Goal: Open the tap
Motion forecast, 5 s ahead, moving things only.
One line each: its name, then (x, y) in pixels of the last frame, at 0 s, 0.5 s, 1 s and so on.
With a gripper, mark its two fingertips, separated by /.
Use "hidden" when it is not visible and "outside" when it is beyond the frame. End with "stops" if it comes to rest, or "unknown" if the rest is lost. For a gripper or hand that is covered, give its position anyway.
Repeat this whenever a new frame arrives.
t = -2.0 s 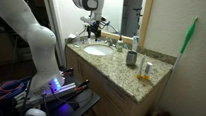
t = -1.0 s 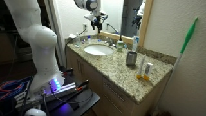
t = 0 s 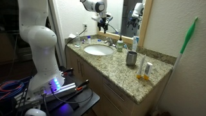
gripper: (105, 33)/(100, 31) (106, 39)/(101, 37) (110, 39)/(106, 37) (110, 38)/(106, 37) (109, 39)/(106, 38) (108, 39)/(107, 38) (109, 37)/(108, 36) (109, 32)/(108, 30) (107, 36)/(104, 33) (108, 38)/(104, 35) (110, 37)/(106, 35)

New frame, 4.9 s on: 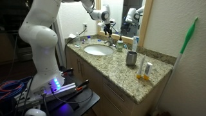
gripper: (110, 37)/(106, 35) (110, 37)/(106, 35) (110, 39)/(107, 37) (109, 38)/(108, 38) (109, 38)/(108, 36) (109, 32)/(107, 30) (108, 35)/(105, 32) (109, 37)/(105, 34) (110, 38)/(106, 36) (109, 38)/(107, 37) (108, 38)/(107, 37)

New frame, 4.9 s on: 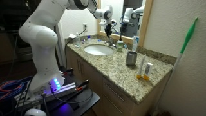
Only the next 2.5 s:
gripper: (109, 37)/(107, 37) (108, 38)/(107, 37) (108, 37)/(107, 36) (109, 37)/(108, 36) (113, 33)/(112, 32) (112, 32)/(110, 30)

